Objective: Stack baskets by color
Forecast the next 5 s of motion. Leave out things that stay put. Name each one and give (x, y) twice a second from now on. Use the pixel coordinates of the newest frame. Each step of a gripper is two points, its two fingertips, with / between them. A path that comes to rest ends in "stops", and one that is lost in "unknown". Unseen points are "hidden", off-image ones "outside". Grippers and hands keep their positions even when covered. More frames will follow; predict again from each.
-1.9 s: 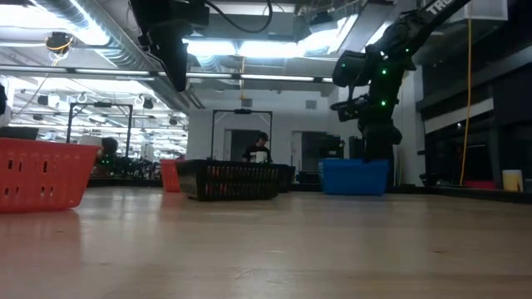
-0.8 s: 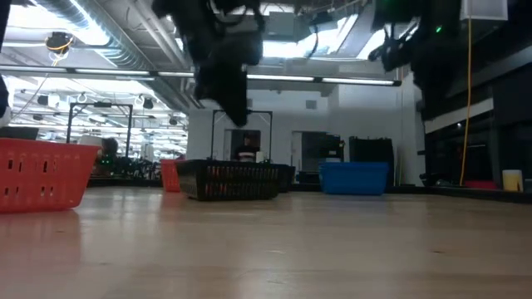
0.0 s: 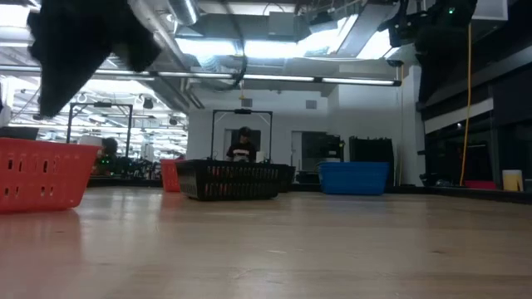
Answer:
red plastic basket: (37, 175) (62, 175) (136, 176) (176, 178) (176, 178) (176, 178) (176, 178) (175, 178) (176, 174) (199, 126) (205, 121)
black plastic basket: (230, 179) (230, 179) (246, 180) (284, 181) stops
robot's left gripper: (49, 118)/(50, 117) (80, 188)/(82, 189) (180, 179)/(182, 179) (208, 166)/(210, 165) (221, 141)/(221, 141) (234, 132)/(235, 132) (224, 141)/(223, 142) (209, 169)/(207, 171) (196, 187)/(196, 187) (228, 113)/(228, 113) (206, 120)/(206, 120)

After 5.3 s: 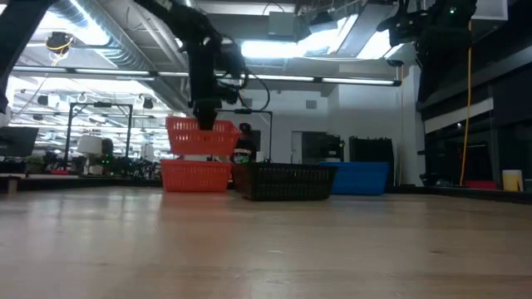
red plastic basket: (202, 136) (201, 143) (200, 145) (198, 154) (199, 155) (198, 155) (198, 165) (198, 170) stops
robot's left gripper: (207, 140)/(207, 140) (202, 147)/(202, 147) (202, 148)/(202, 148) (200, 148)/(201, 148) (202, 145)/(203, 145) (200, 132)/(201, 133) (199, 136)/(200, 138) (198, 152)/(199, 154) (187, 117)/(188, 117) (156, 97)/(156, 97) (158, 99)/(158, 100)
robot's right gripper: (422, 100)/(421, 100) (422, 100)/(421, 100) (422, 100)/(421, 100) (422, 101)/(421, 100) (422, 101)/(421, 100) (422, 101)/(421, 100) (422, 101)/(421, 100) (422, 101)/(421, 100) (394, 99)/(395, 100) (319, 116)/(318, 117) (314, 151)/(309, 152)

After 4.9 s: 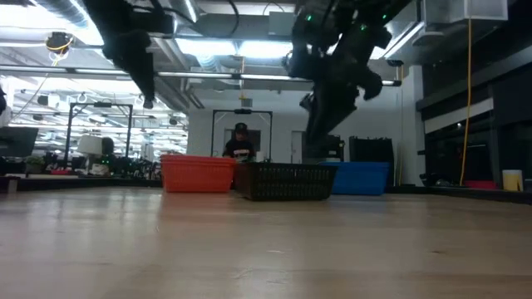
black plastic basket: (284, 181) (283, 181) (283, 179) (266, 117) (253, 102) (257, 132) (263, 165) (263, 173) stops
robot's left gripper: (155, 98)/(155, 99) (155, 103)/(156, 104) (156, 103)/(156, 104) (156, 103)/(156, 104) (157, 103)/(157, 104) (157, 103)/(157, 103) (157, 103)/(157, 103) (157, 103)/(157, 103) (164, 101)/(165, 101) (211, 149)/(213, 150) (203, 169)/(206, 170)
robot's right gripper: (313, 140)/(308, 142) (313, 161)/(308, 162) (303, 186)/(301, 185) (281, 130)/(281, 130) (257, 98)/(257, 98) (265, 152)/(265, 152) (271, 163)/(271, 162) (271, 163)/(272, 162) (284, 145)/(285, 144) (354, 85)/(355, 86) (385, 44)/(385, 47)

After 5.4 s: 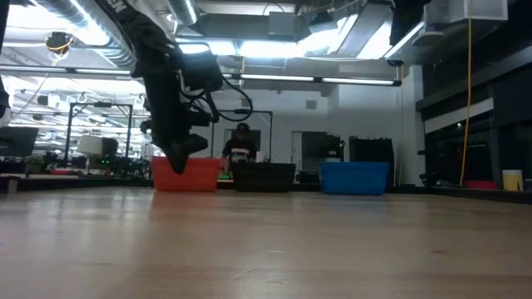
robot's left gripper: (181, 170)/(183, 172) (176, 167)/(178, 169) (189, 166)/(191, 168) (202, 162)/(205, 163) (213, 162)/(215, 163) (206, 143)/(207, 144) (204, 145)/(206, 146) (205, 145)/(207, 145) (205, 145)/(207, 146) (205, 145)/(207, 146) (195, 97)/(196, 95)
robot's right gripper: (392, 41)/(392, 44) (393, 41)/(393, 45) (394, 42)/(394, 45) (395, 42)/(395, 45) (388, 45)/(389, 48) (339, 120)/(338, 122) (359, 158)/(360, 157) (341, 171)/(343, 170) (362, 184)/(363, 181) (362, 187)/(364, 185) (418, 158)/(415, 155)

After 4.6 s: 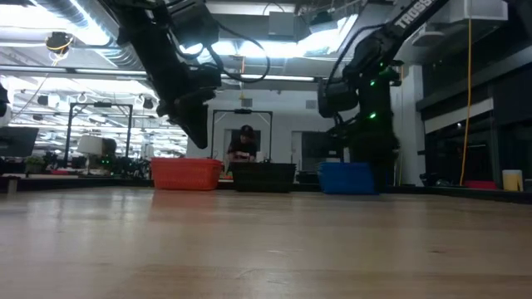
robot's left gripper: (205, 145)/(207, 146) (187, 87)/(188, 85) (158, 85)/(157, 81) (148, 84)/(145, 81) (149, 98)/(147, 95) stops
robot's right gripper: (377, 189)/(379, 188) (420, 149)/(418, 147) (428, 57)/(419, 66) (448, 69)/(435, 76) (430, 97)/(421, 102) (454, 62)/(441, 69) (454, 41)/(442, 48) stops

